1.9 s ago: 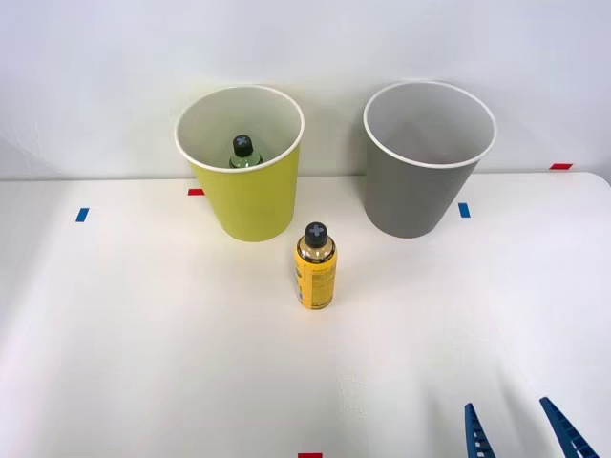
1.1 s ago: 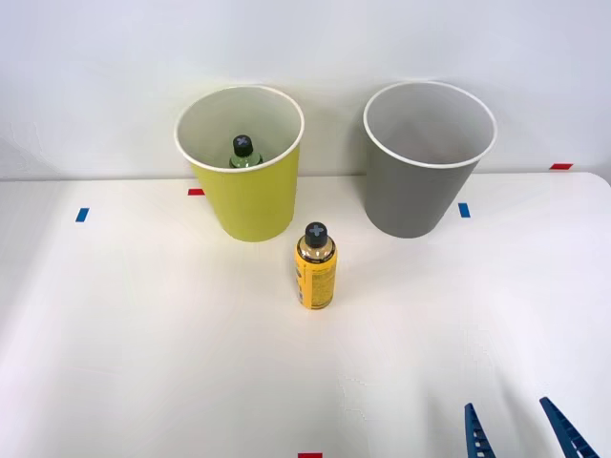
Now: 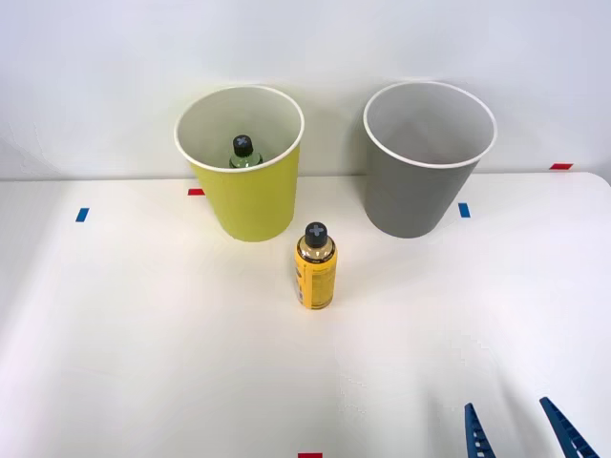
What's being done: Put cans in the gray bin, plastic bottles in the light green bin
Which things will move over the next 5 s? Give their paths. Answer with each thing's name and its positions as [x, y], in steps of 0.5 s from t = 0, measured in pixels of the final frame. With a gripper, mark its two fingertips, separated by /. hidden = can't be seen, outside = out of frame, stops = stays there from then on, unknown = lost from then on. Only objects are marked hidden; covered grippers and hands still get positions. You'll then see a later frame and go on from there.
robot's right gripper: [473, 409]/[542, 403] [473, 409]/[542, 403] [473, 409]/[542, 403] [473, 409]/[542, 403] [470, 412]/[539, 406] [440, 397]/[501, 379] [383, 375]/[436, 337] [335, 331]/[386, 294] [315, 310]/[362, 275] [287, 287]/[334, 251] [279, 277]/[328, 239]

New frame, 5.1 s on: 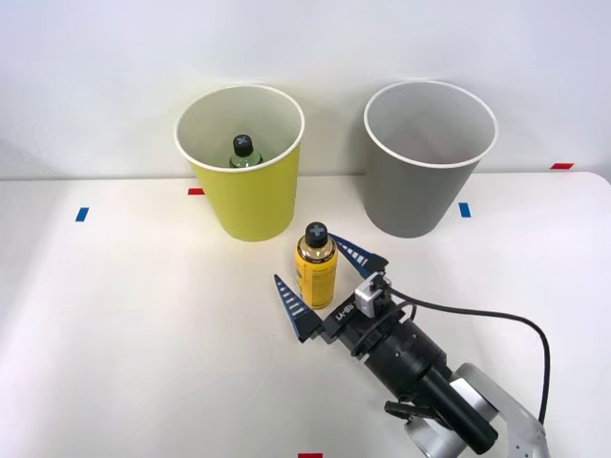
yellow plastic bottle with black cap: [316, 268] [316, 268] [315, 270] [323, 271] [326, 251] [311, 202] [291, 128] [265, 78] [233, 54] [223, 41] [216, 33]
robot's right gripper: [280, 277]/[328, 239] [275, 269]/[324, 234] [291, 257]/[309, 244] [305, 254]/[315, 246] [304, 234]/[314, 226] [287, 180]/[299, 173] [265, 98]/[279, 95] [239, 43]/[254, 44] [208, 27]/[223, 27] [201, 22]/[215, 22] [193, 16]/[207, 15]

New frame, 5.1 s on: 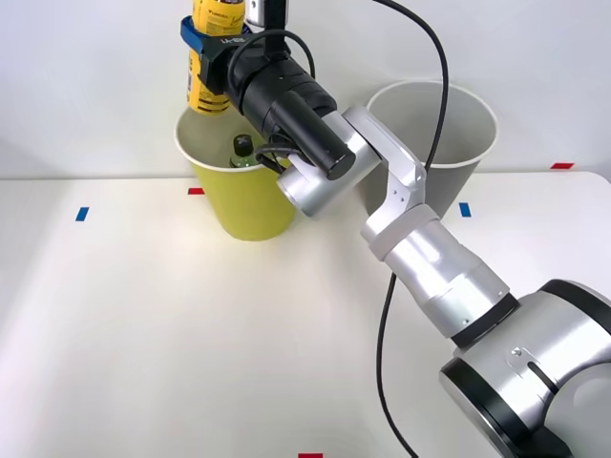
yellow plastic bottle with black cap: [215, 32] [238, 156] [235, 165] stops
robot's right gripper: [193, 16]/[209, 15] [168, 18]/[235, 15] [176, 26]/[241, 19] [223, 49]/[285, 27] [283, 110]/[344, 80] [349, 195]/[406, 164] [417, 245]/[471, 222] [450, 278]/[505, 262] [461, 316]/[519, 302] [453, 328]/[515, 322] [446, 351]/[513, 343]

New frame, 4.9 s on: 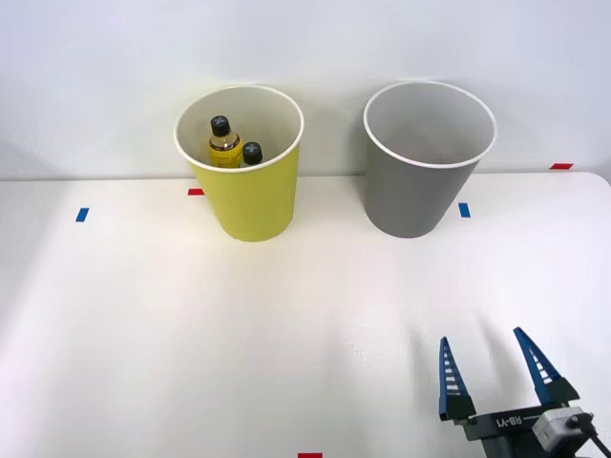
robot's right gripper: [448, 340]/[515, 332] [447, 371]/[518, 365] [457, 402]/[531, 401] [448, 424]/[521, 420] stops

